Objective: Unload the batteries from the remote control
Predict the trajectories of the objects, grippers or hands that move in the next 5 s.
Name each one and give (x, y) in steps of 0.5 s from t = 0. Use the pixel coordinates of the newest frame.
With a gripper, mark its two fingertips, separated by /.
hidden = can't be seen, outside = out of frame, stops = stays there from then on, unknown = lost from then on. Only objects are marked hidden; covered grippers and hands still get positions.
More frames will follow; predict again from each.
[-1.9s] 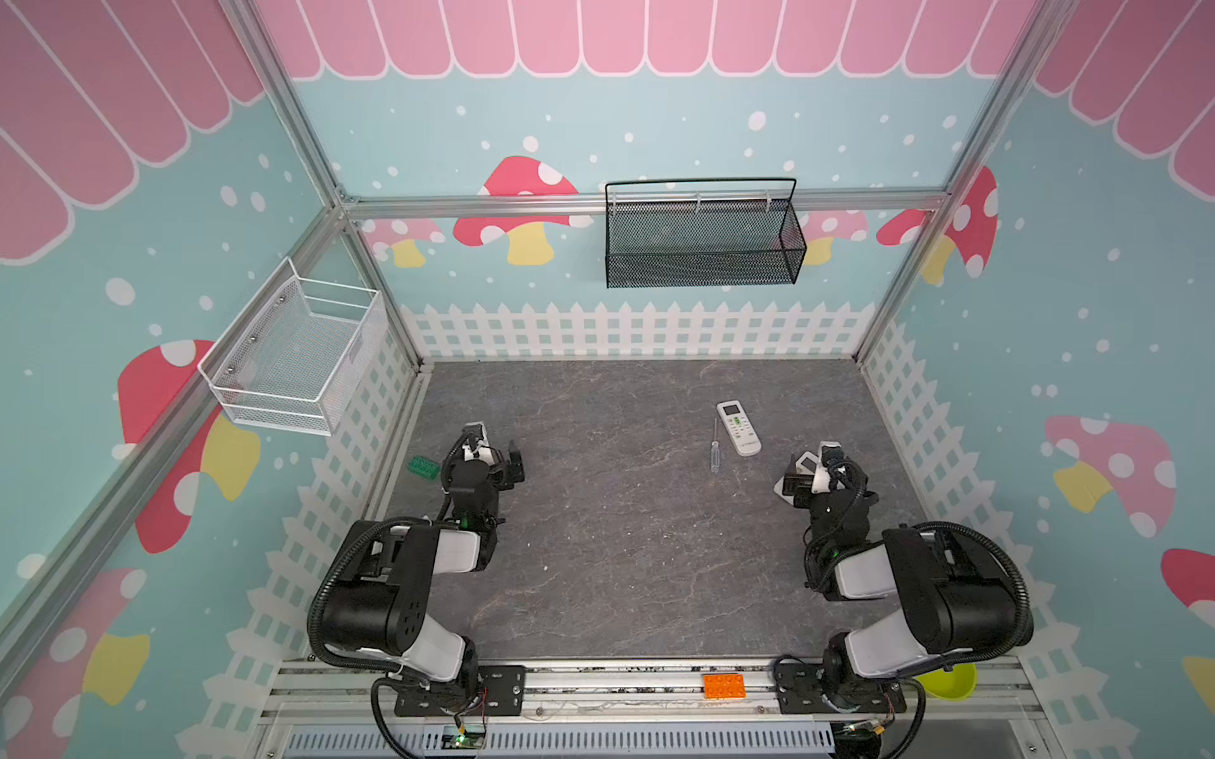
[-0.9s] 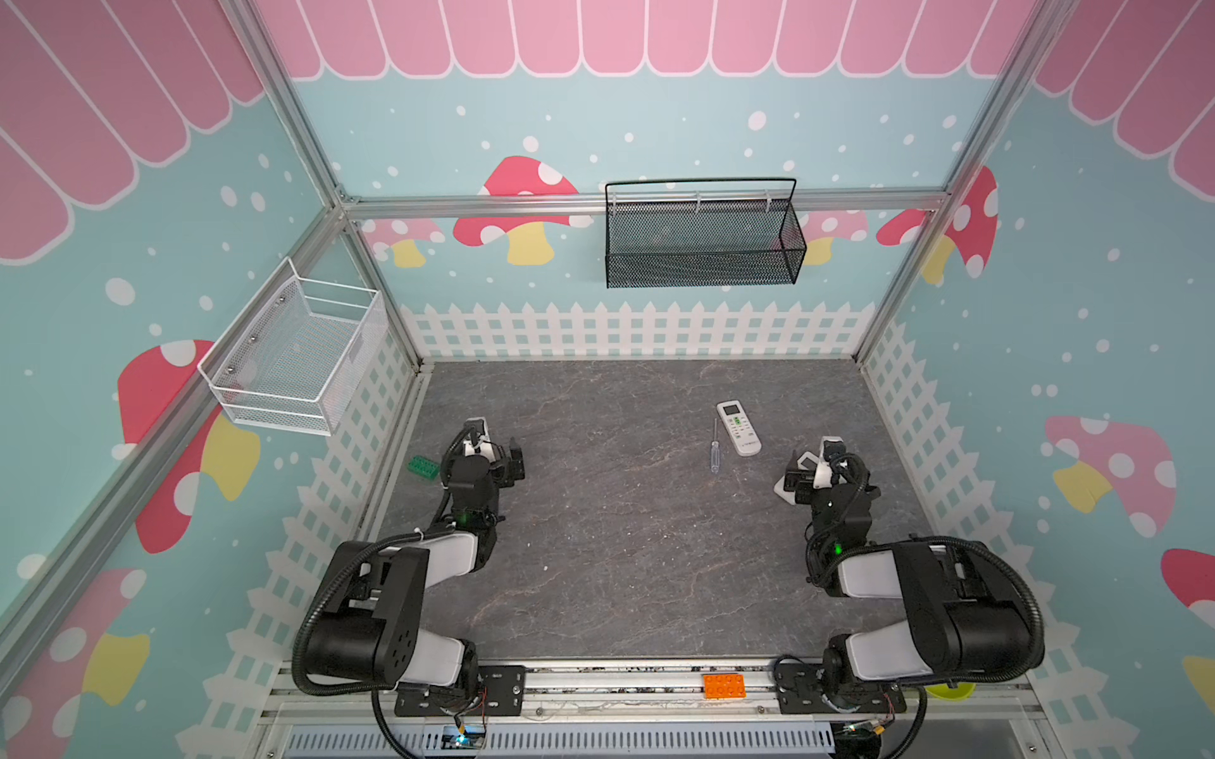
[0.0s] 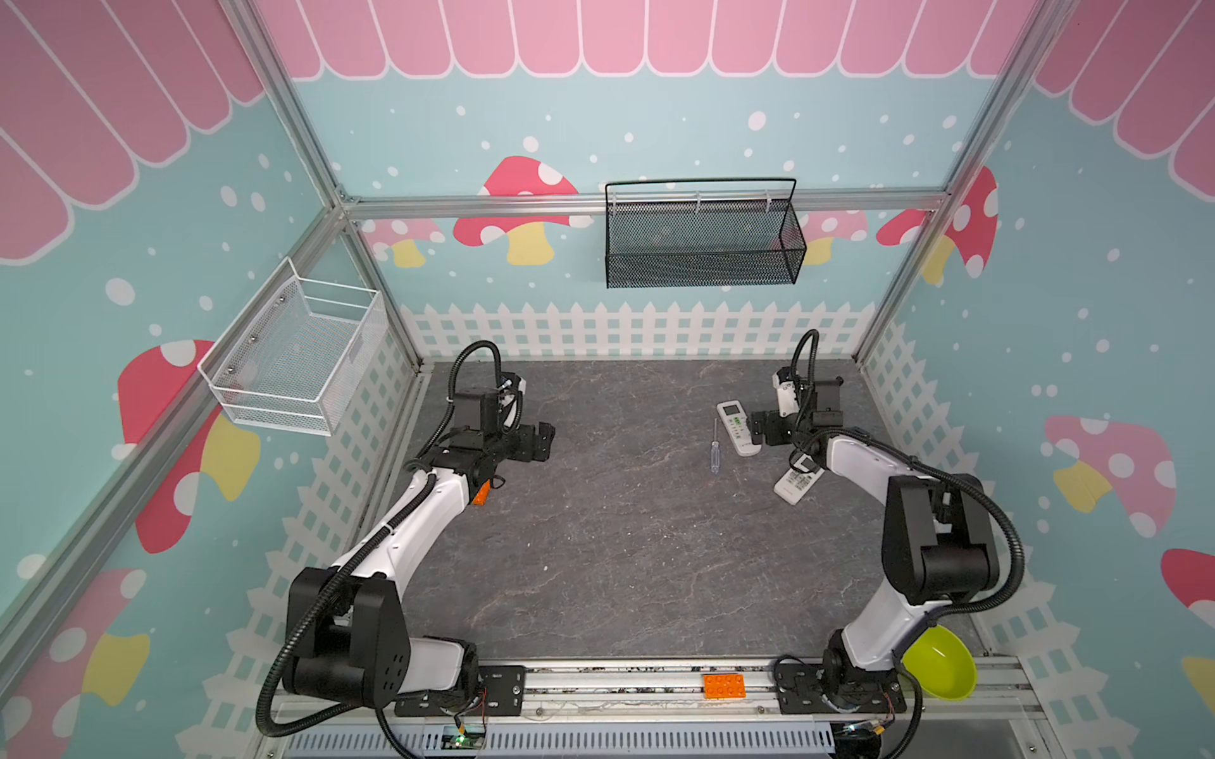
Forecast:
long white remote control: (738, 427) (738, 427) (738, 427) (737, 429) (701, 411) (674, 427) (655, 455) (647, 455) (645, 454) (630, 458) (615, 484)
robot's left gripper: (507, 424)/(552, 430) (513, 426)/(557, 435) (513, 428)/(556, 439) (542, 394)/(579, 427) (593, 353)/(603, 414) (631, 393)/(617, 435) (632, 418)/(618, 446) (629, 435)/(620, 451) (625, 443)/(621, 449) (605, 445)/(603, 452) (582, 496)/(586, 500)
robot's right gripper: (748, 421)/(790, 417) (727, 450)/(765, 440) (729, 446)/(759, 438) (733, 443)/(755, 438) (721, 411)/(741, 397) (685, 453)/(694, 427) (669, 479)/(673, 453) (662, 477)/(666, 452) (662, 477)/(666, 451) (676, 465)/(695, 412) (671, 466)/(697, 433)

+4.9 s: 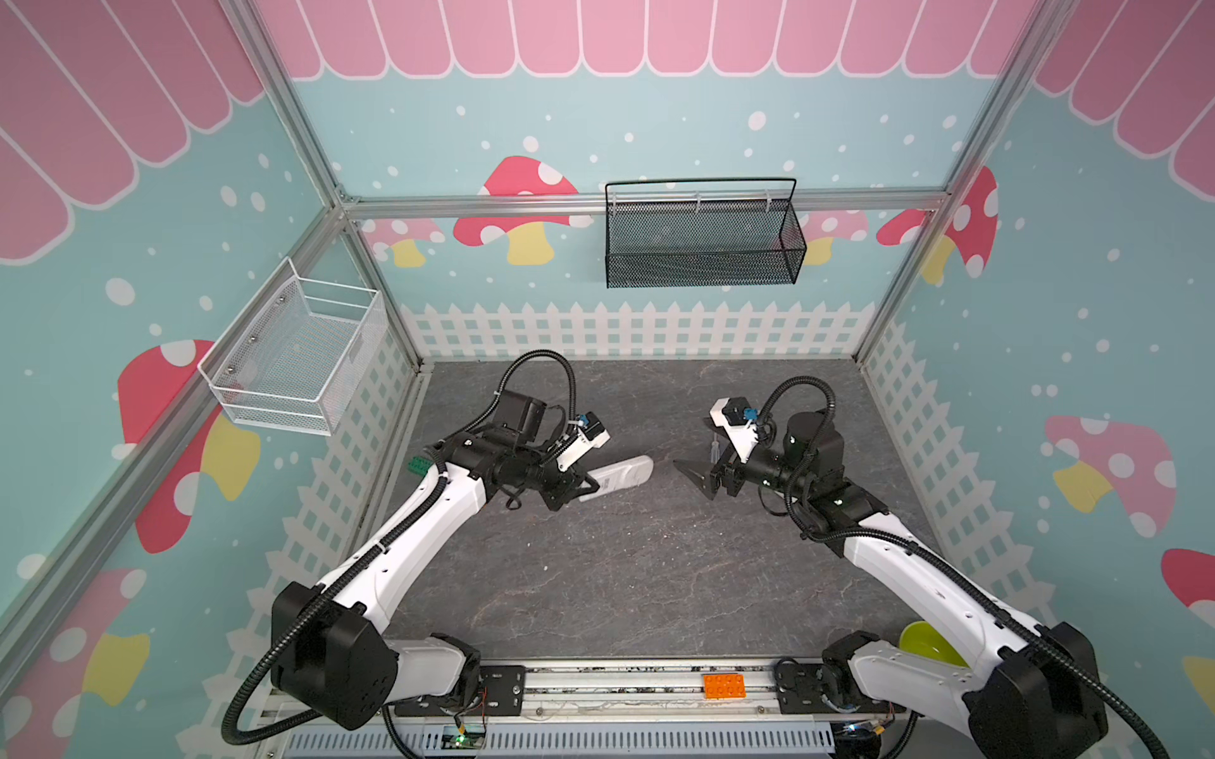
long white remote control: (615, 478) (615, 508) (618, 516) (619, 516) (617, 516) (615, 516) (613, 518) (620, 510) stops
white battery cover: (640, 469) (638, 499) (641, 505) (642, 505) (640, 505) (644, 509) (657, 548) stops
robot's left gripper: (591, 481)/(595, 486) (590, 522)/(594, 524) (596, 522)/(600, 524) (597, 522)/(600, 524) (594, 522)/(598, 523) (594, 523)/(598, 524) (594, 523)/(598, 525) (597, 515)/(601, 516) (606, 509)/(612, 508) (570, 501)/(593, 503) (578, 499)/(612, 528)
robot's right gripper: (675, 461)/(702, 423) (663, 512)/(681, 500) (638, 514)/(651, 503) (638, 513)/(646, 506) (638, 508)/(644, 503) (643, 516)/(651, 510) (646, 520)/(652, 516) (670, 490)/(682, 485) (718, 460)/(735, 459) stops

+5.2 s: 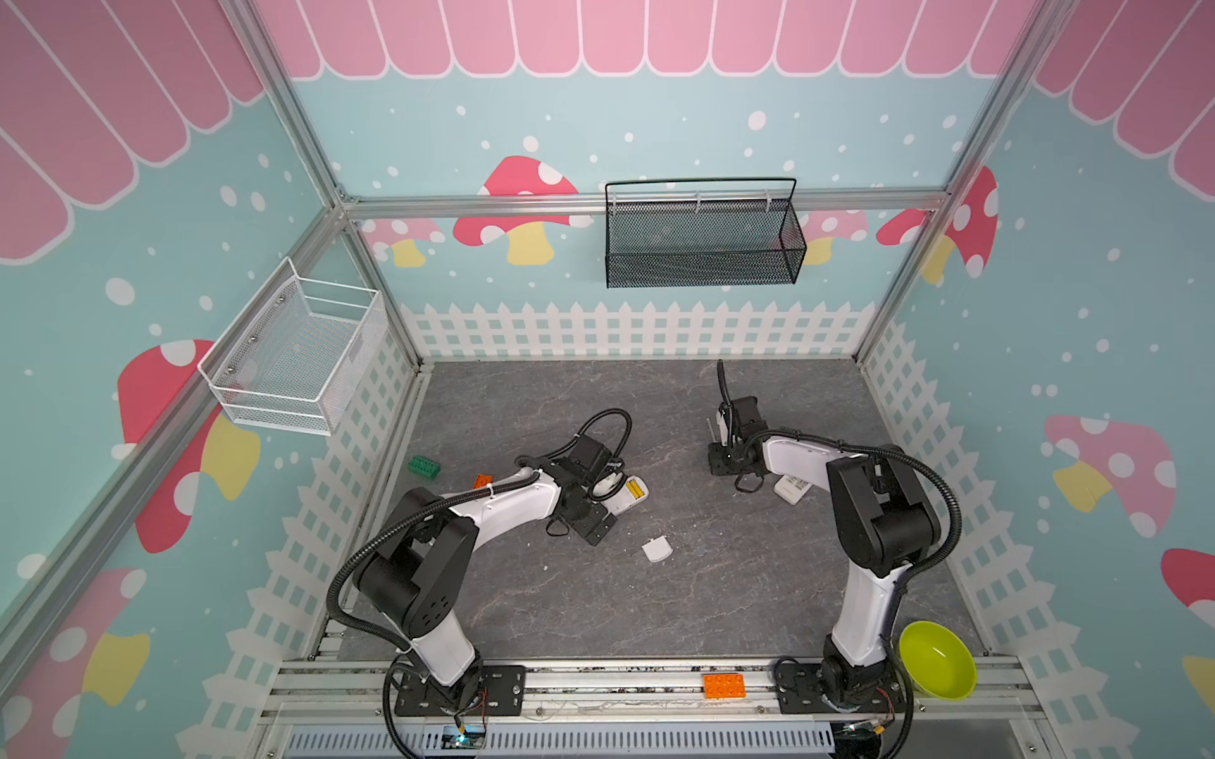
small clear-handled screwdriver: (716, 450) (718, 454) (702, 450) (668, 462) (649, 475) (641, 479) (638, 478) (633, 475) (602, 441) (619, 438) (629, 438)
robot's left gripper: (571, 498)/(603, 529) (562, 488)/(593, 521) (562, 456)/(597, 485) (581, 414)/(613, 433) (606, 457)/(622, 475) (616, 474)/(621, 480) (614, 472)/(621, 482) (613, 472)/(614, 473) (575, 442)/(576, 443) (593, 447)/(593, 447) (605, 442)/(605, 442)
robot's right gripper: (715, 463)/(726, 462) (721, 476)/(727, 475) (716, 475)/(721, 471) (686, 483)/(690, 475) (662, 502)/(664, 495) (657, 494)/(659, 487) (657, 496)/(658, 489) (656, 505)/(663, 480) (651, 446)/(680, 426) (636, 436)/(648, 431) (627, 437)/(625, 433)

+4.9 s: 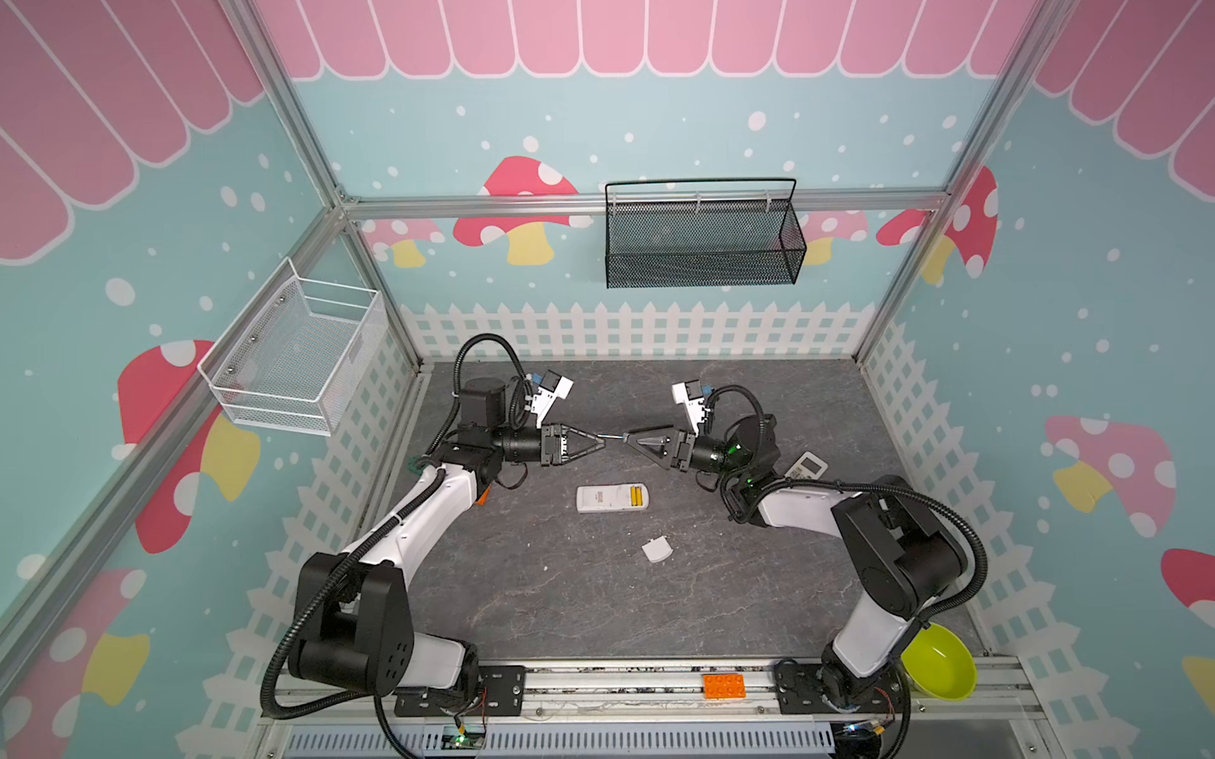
long white remote control: (613, 497) (613, 497) (613, 497) (613, 497) (613, 497) (612, 500) (600, 516) (583, 539) stops
small clear-handled screwdriver: (628, 438) (631, 437) (639, 441) (677, 451) (714, 462) (720, 472) (716, 483) (708, 497) (678, 517) (652, 529) (638, 532)
yellow battery: (638, 497) (638, 497) (638, 497) (638, 497) (638, 497) (638, 500) (627, 516) (611, 539) stops
robot's left gripper: (603, 443)/(604, 443) (605, 442)/(605, 442) (602, 442)/(606, 443) (603, 445)/(618, 484) (619, 479)/(619, 521) (625, 481)/(623, 514) (613, 504)/(610, 528) (598, 524)/(594, 553) (586, 523)/(580, 555) stops
robot's right gripper: (630, 437)/(630, 433) (622, 436)/(621, 434) (622, 439)/(622, 438) (687, 435)/(690, 432) (713, 465)/(717, 460) (716, 475)/(720, 470) (716, 479)/(720, 473) (708, 502)/(711, 496) (681, 519)/(684, 512) (655, 538)/(656, 531) (636, 540)/(636, 534)

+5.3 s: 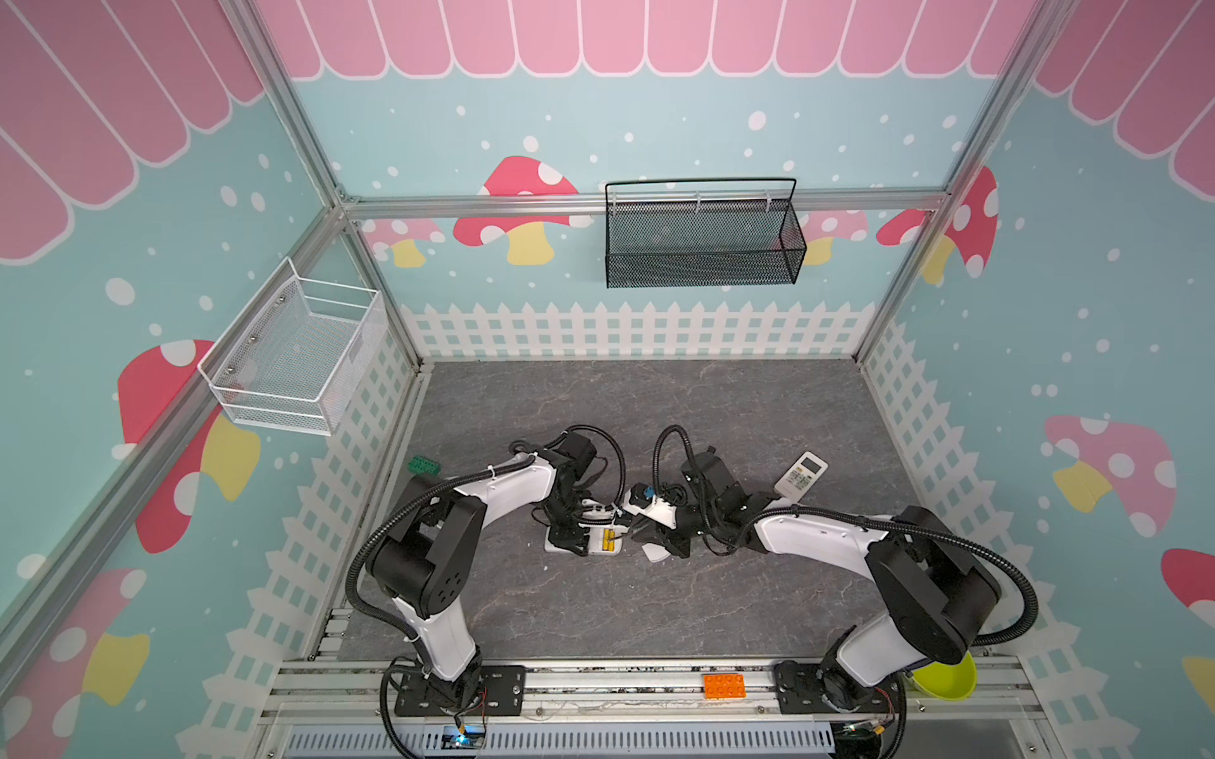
long white remote control: (583, 539) (583, 539) (583, 539) (583, 539) (583, 539) (583, 539) (583, 539) (588, 525) (602, 483) stops
small clear-handled screwdriver: (632, 533) (633, 537) (634, 540) (634, 541) (634, 544) (634, 545) (637, 540) (651, 519) (665, 471) (656, 460) (652, 464)
robot's left gripper: (588, 531)/(584, 553) (588, 530)/(584, 552) (588, 531)/(584, 552) (588, 530)/(584, 552) (588, 531)/(584, 553) (587, 531)/(584, 553) (587, 531)/(584, 553) (589, 519)/(587, 541) (605, 460)/(605, 483) stops
robot's right gripper: (634, 538)/(634, 531) (638, 545)/(638, 538) (635, 546)/(635, 539) (633, 546)/(633, 538) (631, 550)/(631, 542) (630, 550)/(630, 542) (634, 541)/(635, 533) (653, 512)/(657, 505) (660, 476)/(664, 471) (651, 452)/(655, 447) (648, 466)/(652, 461)

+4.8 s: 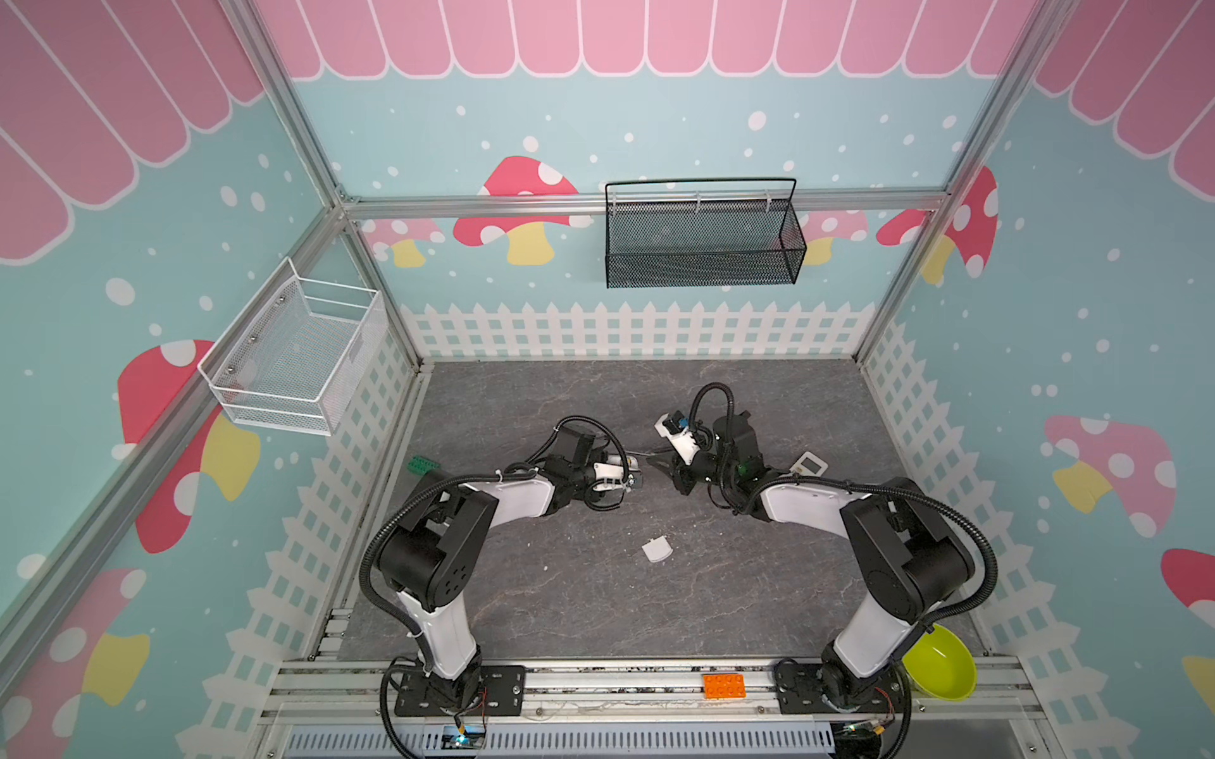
long white remote control: (606, 476) (606, 476) (606, 476) (606, 476) (607, 471) (597, 464) (581, 507) (568, 541) stops
small clear-handled screwdriver: (653, 457) (652, 463) (653, 452) (653, 462) (662, 479) (666, 475) (652, 496) (637, 514) (620, 521) stops
yellow battery: hidden hidden (632, 463) (632, 463) (623, 497) stops
robot's left gripper: (606, 457)/(605, 479) (607, 457)/(606, 478) (607, 456)/(606, 477) (607, 456)/(606, 478) (608, 454)/(607, 476) (591, 458)/(594, 480) (574, 500)/(579, 523) (569, 527)/(573, 549) stops
robot's right gripper: (649, 458)/(652, 454) (652, 479)/(655, 475) (649, 455)/(652, 450) (649, 466)/(653, 462) (657, 485)/(660, 481) (671, 476)/(675, 472) (664, 496)/(668, 493) (628, 513)/(631, 511) (618, 521)/(622, 519) stops

